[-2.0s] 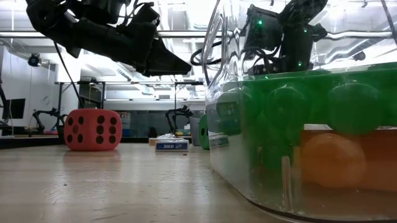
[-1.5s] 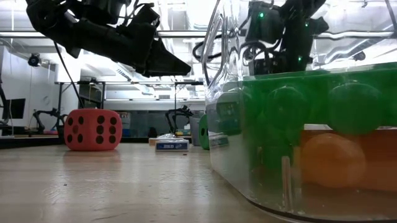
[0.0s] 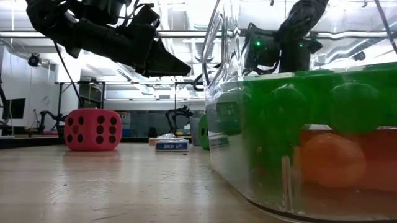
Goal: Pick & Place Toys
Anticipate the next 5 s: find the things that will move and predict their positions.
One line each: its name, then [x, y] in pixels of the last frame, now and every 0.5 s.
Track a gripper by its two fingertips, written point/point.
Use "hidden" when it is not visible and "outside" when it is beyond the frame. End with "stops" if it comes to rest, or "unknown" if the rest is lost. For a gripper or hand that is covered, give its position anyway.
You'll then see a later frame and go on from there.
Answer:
robot's right gripper: [282, 145]/[275, 142] [279, 144]/[276, 143] [278, 143]/[275, 142] [273, 121]/[270, 120] [273, 43]/[266, 50] [337, 45]/[316, 59] [347, 59]/[313, 78] [318, 88]/[302, 85] [326, 106]/[308, 105] [335, 124]/[314, 124] [333, 129]/[311, 129]

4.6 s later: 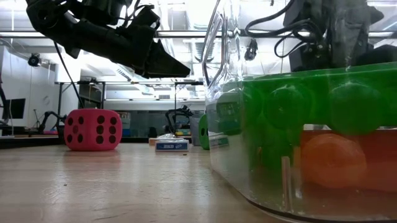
clear plastic bin with toy blocks: [304, 108] [301, 109] [293, 110] [293, 110] [293, 110] [294, 110] stops
teal toy block: hidden hidden hidden hidden hidden hidden hidden hidden hidden [308, 15] [315, 22]
robot's right gripper: [335, 126]/[313, 126] [330, 129]/[310, 129] [312, 124]/[295, 124] [292, 94]/[279, 95] [283, 118]/[276, 111] [305, 129]/[291, 127] [328, 135]/[309, 134] [327, 150]/[312, 147] [313, 130]/[305, 129] [285, 35]/[277, 42] [335, 24]/[316, 35]

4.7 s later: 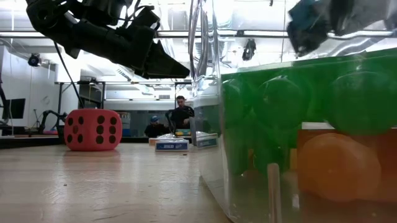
teal toy block: [308, 15] [319, 26] [330, 38] [341, 41] [338, 64] [323, 126] hidden hidden hidden hidden hidden
robot's left gripper: [187, 76]/[190, 73] [187, 76]/[190, 74] [187, 77]/[189, 74] [187, 77]/[189, 74] [187, 76]/[189, 74] [187, 77]/[189, 74] [188, 74]/[190, 71] [186, 76]/[190, 72] [176, 99]/[184, 93] [193, 74]/[206, 64] [216, 100]/[229, 99]
robot's right gripper: [307, 15]/[294, 25] [333, 79]/[315, 85] [338, 76]/[292, 91] [360, 57]/[310, 75] [375, 53]/[322, 68] [368, 71]/[316, 76] outside outside/[312, 2] [346, 9]/[317, 27] [344, 22]/[315, 37] [341, 20]/[313, 35]

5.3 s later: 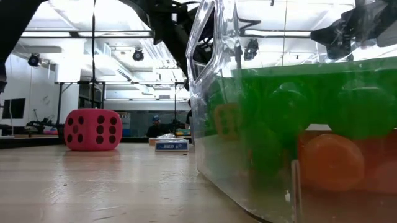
robot's left gripper: [217, 108]/[228, 111] [219, 116]/[229, 117] [219, 117]/[225, 118] [222, 117]/[222, 117] [222, 88]/[222, 88] [224, 77]/[224, 77] [214, 78]/[214, 78] [208, 94]/[208, 94] [205, 71]/[205, 71] [158, 69]/[161, 61] [122, 105]/[134, 97]
robot's right gripper: [341, 21]/[313, 36] [341, 21]/[313, 36] [341, 21]/[313, 36] [341, 23]/[312, 38] [340, 30]/[312, 43] [340, 28]/[312, 41] [340, 28]/[312, 42] [340, 27]/[312, 41] [340, 31]/[311, 45] [337, 37]/[309, 49] [336, 33]/[308, 46]

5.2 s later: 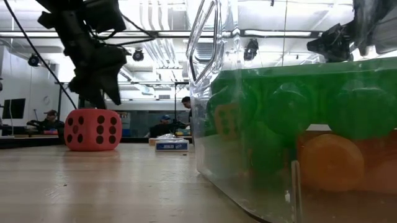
red foam die: [93, 129] [90, 129] [89, 129] [89, 129] [90, 128] [100, 122] [115, 112] [130, 103] [160, 90] [200, 76] hidden
robot's left gripper: [107, 111]/[120, 104] [107, 104]/[117, 99] [112, 101]/[108, 94] [101, 105]/[87, 105] [105, 117]/[87, 121] [106, 119]/[91, 121] [108, 118]/[105, 118] [128, 90]/[128, 90] [162, 60]/[162, 60] [193, 60]/[193, 60] [208, 91]/[208, 91]

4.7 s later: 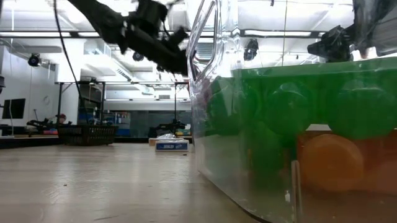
blue and white card box: [172, 146] [172, 146] [172, 146] [172, 146] [172, 146] [172, 146] [170, 146] [159, 145] [152, 145] [147, 144] [134, 141]
robot's left gripper: [200, 74]/[200, 74] [208, 99]/[208, 99] [204, 105]/[204, 105] [198, 84]/[198, 84] [173, 110]/[184, 98] [167, 119]/[185, 105] [158, 144]/[182, 136] [142, 137]/[158, 142] [154, 134]/[179, 130] [143, 139]/[169, 139] [130, 145]/[152, 151]
robot's right gripper: [337, 38]/[309, 50] [337, 40]/[309, 51] [337, 39]/[309, 51] [337, 42]/[309, 54] [337, 42]/[309, 54] [337, 41]/[309, 52] [336, 42]/[309, 53] [336, 46]/[309, 58] stops

